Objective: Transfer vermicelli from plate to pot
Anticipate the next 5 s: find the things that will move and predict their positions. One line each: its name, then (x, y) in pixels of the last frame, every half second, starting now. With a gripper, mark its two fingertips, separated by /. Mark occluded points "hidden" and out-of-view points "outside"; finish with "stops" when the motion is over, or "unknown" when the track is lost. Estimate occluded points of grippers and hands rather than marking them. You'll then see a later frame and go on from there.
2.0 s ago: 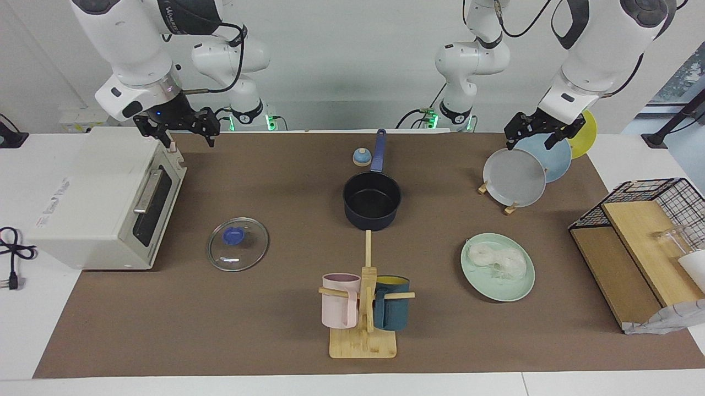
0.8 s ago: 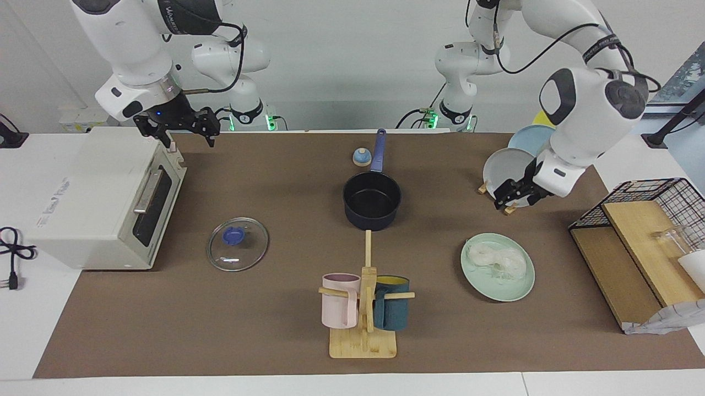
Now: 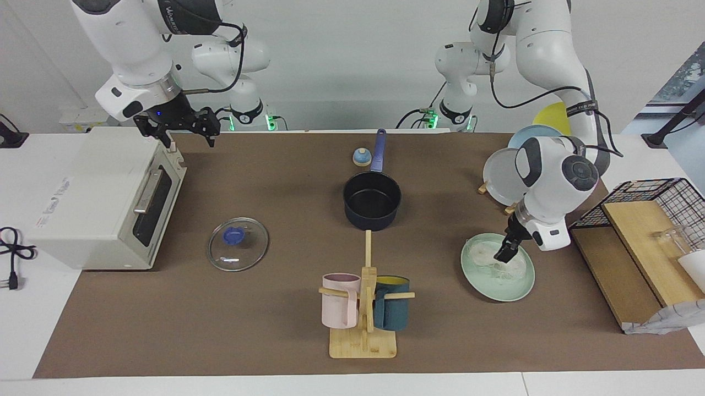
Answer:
white vermicelli bundle: (498, 260) (498, 260) (498, 260) (497, 256) (495, 250) (460, 195) (395, 168) (374, 178) (370, 191) (372, 198) (373, 199)
robot's left gripper: (500, 259)/(509, 234) (501, 268)/(505, 242) (501, 266)/(504, 251) (503, 262)/(504, 256) (501, 257)/(504, 252) (465, 197)/(469, 193) (392, 166)/(397, 163) (372, 179)/(377, 177) (370, 194)/(375, 192) (372, 202)/(377, 200) (374, 205)/(379, 203)

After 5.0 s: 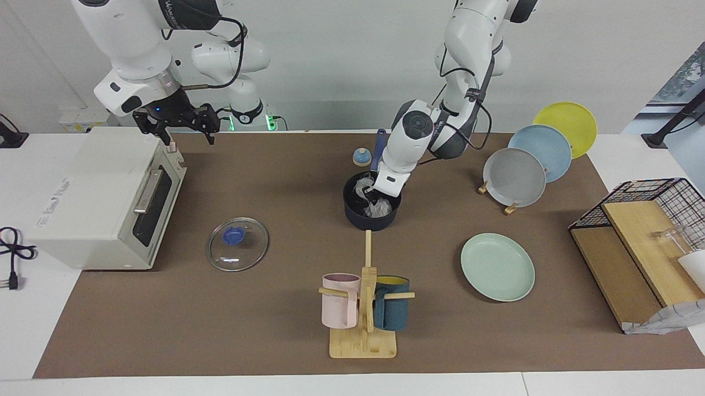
robot's left gripper: (374, 205)/(379, 203) (373, 177)/(401, 169) (434, 161)/(466, 155) (496, 160)/(529, 159) (505, 159)/(540, 157) (505, 149)/(541, 147) stops

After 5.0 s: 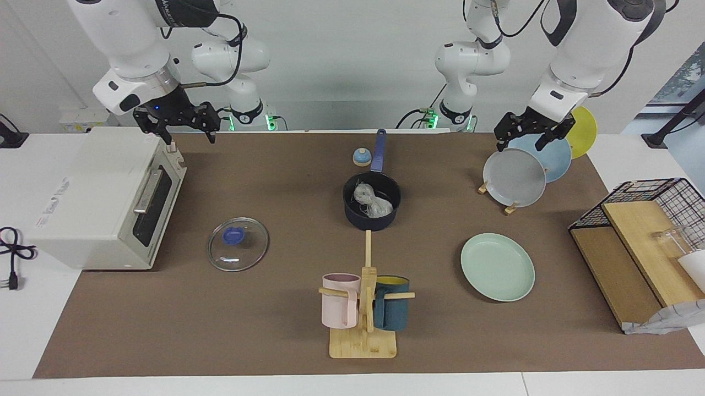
glass lid with blue knob: (238, 243) (238, 243) (238, 243) (238, 243) (238, 243) (238, 243) (238, 243) (238, 243) (266, 230) (318, 204) (357, 192)
robot's right gripper: (171, 142)/(211, 140) (171, 142)/(211, 140) (171, 142)/(211, 140) (171, 151)/(212, 149) (195, 200)/(232, 197) (213, 235)/(246, 232) (219, 241)/(250, 237) (225, 243)/(246, 239) (231, 235)/(253, 231) (303, 198)/(326, 197) (349, 183)/(370, 183)

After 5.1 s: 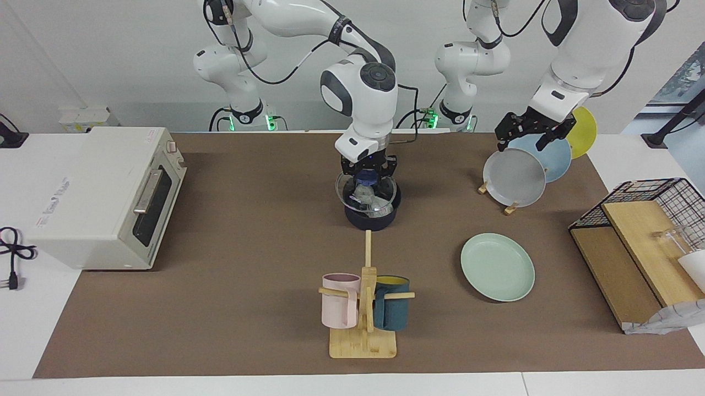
robot's right gripper: (355, 182)/(377, 183) (364, 185)/(385, 186) (363, 186)/(384, 188) (363, 189)/(384, 190) (361, 189)/(385, 190) (334, 190)/(367, 193) (240, 159)/(278, 161) (179, 141)/(219, 141) (156, 148)/(197, 150) (169, 151)/(209, 149) (163, 146)/(203, 144)

